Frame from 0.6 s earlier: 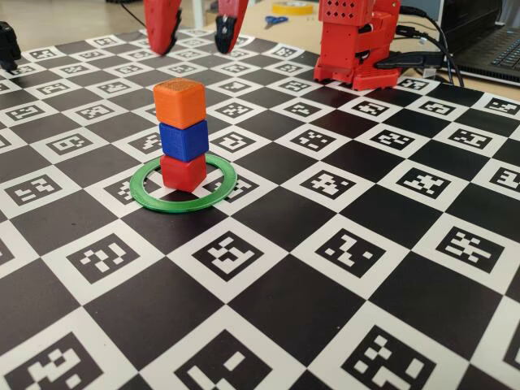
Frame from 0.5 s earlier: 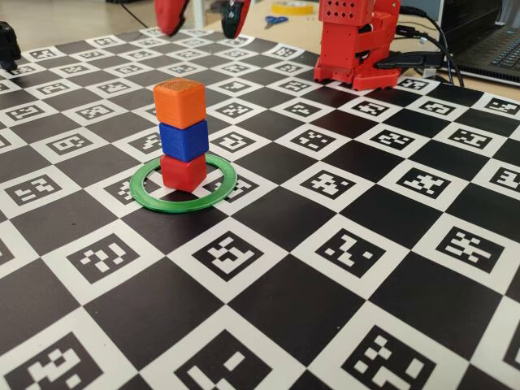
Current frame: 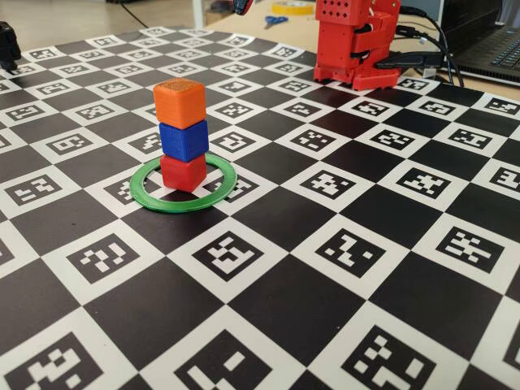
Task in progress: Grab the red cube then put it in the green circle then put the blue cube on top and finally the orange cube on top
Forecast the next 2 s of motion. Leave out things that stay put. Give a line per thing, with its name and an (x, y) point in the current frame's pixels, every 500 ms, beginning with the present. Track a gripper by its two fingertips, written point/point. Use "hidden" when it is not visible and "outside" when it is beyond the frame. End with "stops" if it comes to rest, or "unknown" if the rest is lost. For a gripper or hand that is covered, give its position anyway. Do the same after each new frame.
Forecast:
red robot gripper: (203, 0)/(240, 15) (238, 22)/(244, 25) (266, 63)/(266, 62) (278, 98)/(275, 98) (284, 97)/(279, 97)

